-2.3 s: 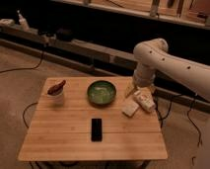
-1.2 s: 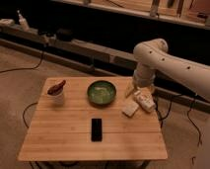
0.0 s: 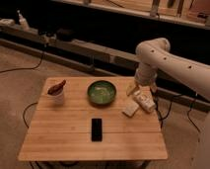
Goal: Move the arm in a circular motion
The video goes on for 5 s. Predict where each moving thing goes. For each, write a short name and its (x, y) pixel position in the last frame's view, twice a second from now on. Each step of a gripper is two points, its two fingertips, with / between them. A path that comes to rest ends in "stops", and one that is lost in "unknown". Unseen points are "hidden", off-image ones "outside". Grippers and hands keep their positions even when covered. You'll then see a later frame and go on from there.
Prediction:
robot's right gripper: (153, 93)/(131, 98) (155, 83)/(135, 87) (140, 76)/(122, 82) (122, 79)/(105, 88) (112, 90)/(98, 103) (133, 103)/(118, 115) (152, 101)/(133, 109) (163, 93)/(143, 96) (149, 80)/(131, 85) (124, 76)/(109, 85) (110, 88)/(98, 101)

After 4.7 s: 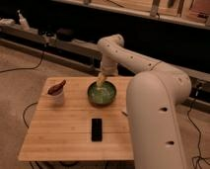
robot's right gripper: (116, 79)/(101, 89) (111, 95)/(100, 110) (137, 106)/(123, 119) (164, 106)/(145, 114) (161, 88)/(143, 94) (133, 80)/(117, 88) (115, 87)/(102, 100) (122, 102)/(110, 117) (149, 112)/(133, 125) (166, 103)/(146, 109) (157, 84)/(138, 90)

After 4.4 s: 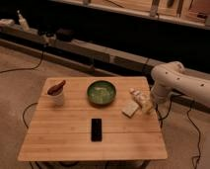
robot's right gripper: (166, 107)/(146, 114) (161, 87)/(141, 92) (133, 80)/(116, 88) (114, 90)/(102, 103) (119, 102)/(110, 118) (145, 105)/(130, 119) (162, 100)/(143, 106) (156, 83)/(138, 89) (133, 79)/(116, 87) (116, 90)/(103, 104) (130, 107)/(117, 121)

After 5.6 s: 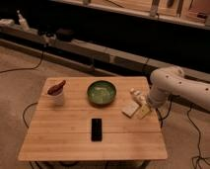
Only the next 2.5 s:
robot's right gripper: (158, 109)/(142, 120) (163, 95)/(144, 101) (148, 83)/(131, 90) (123, 85)/(109, 97) (120, 98)/(110, 115) (135, 103)/(126, 122)

